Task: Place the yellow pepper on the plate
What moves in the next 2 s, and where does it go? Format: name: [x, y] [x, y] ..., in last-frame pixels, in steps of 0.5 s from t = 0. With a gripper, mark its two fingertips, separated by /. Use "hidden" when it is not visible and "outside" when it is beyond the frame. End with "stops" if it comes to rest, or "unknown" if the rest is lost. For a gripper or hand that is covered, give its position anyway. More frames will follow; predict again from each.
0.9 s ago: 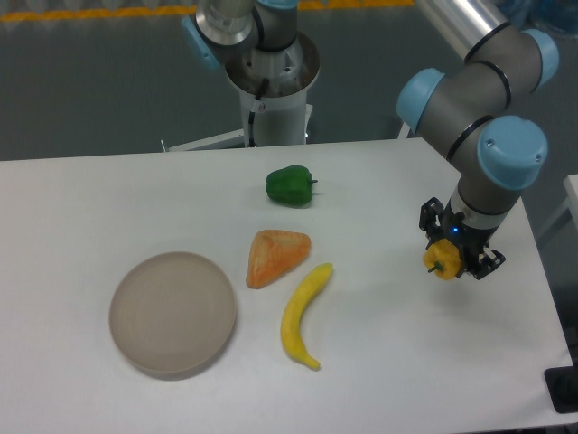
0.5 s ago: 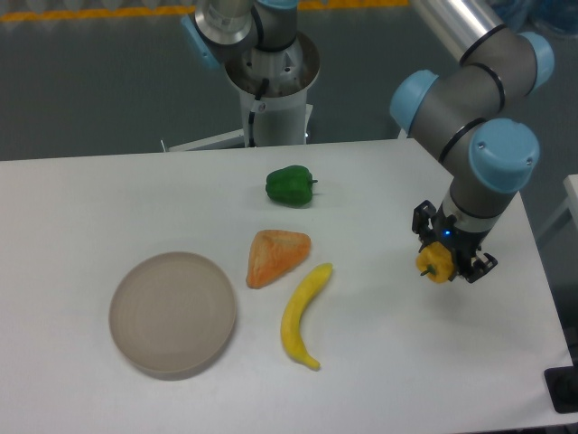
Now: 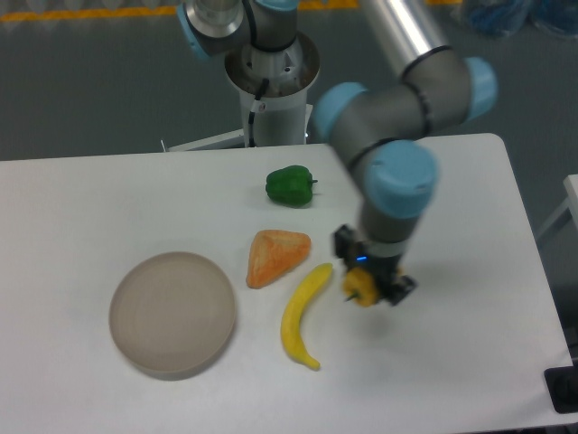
yellow pepper: [368, 283] [222, 302] [180, 306] [173, 304] [166, 303]
gripper: [372, 291]/[366, 285] [213, 313]/[207, 308] [171, 315]/[163, 308] [180, 320]/[142, 288] [284, 319]/[241, 289]

